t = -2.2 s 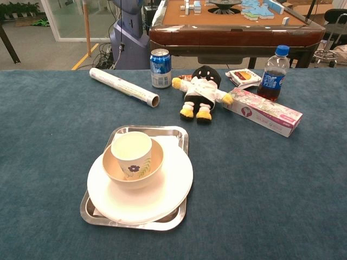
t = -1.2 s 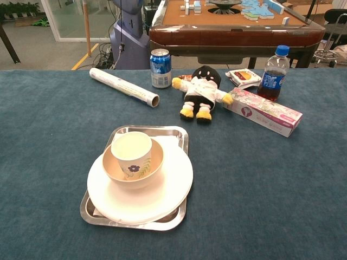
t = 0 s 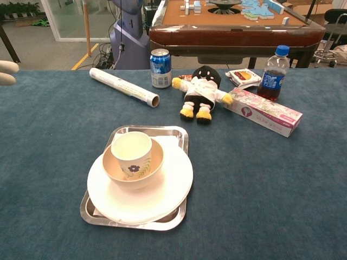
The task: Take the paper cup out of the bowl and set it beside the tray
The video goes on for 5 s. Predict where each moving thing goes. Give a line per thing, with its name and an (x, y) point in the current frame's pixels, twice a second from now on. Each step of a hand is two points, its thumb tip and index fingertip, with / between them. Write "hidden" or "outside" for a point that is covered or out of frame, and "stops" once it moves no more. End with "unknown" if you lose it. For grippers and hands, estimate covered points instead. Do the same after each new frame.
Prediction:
white floral paper cup: (132, 155) (132, 155) (132, 155) (132, 155) (132, 155) (132, 155) (132, 155) (132, 155) (131, 155) (127, 156) (121, 157)
five-fingered robot hand: (0, 122)/(15, 81) (0, 157)/(45, 115) (39, 157)/(82, 123) (59, 174)/(103, 143) (79, 171)/(120, 140) (89, 171)/(129, 143) (97, 177)/(134, 151) (102, 181)/(133, 157) (108, 180)/(128, 161) (112, 178)/(121, 164) (113, 176)/(112, 167)

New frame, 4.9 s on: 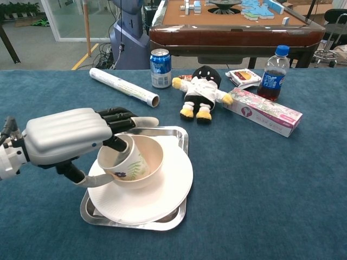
white floral paper cup: (123, 158) (114, 154) (103, 137) (87, 122) (77, 125) (74, 131) (75, 138) stops
five-fingered robot hand: (113, 177)/(114, 166) (114, 176)/(107, 169) (104, 160)/(96, 154) (91, 144)/(82, 137) (83, 141)/(74, 134) (79, 145)/(71, 139) (78, 149)/(72, 143) (75, 148)/(78, 141) (64, 147)/(79, 137) (37, 134)/(66, 111) (11, 118)/(53, 80)

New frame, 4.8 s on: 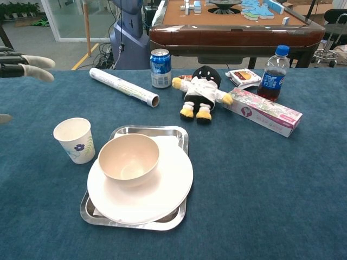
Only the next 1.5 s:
robot's left hand: (35, 105) outside outside outside

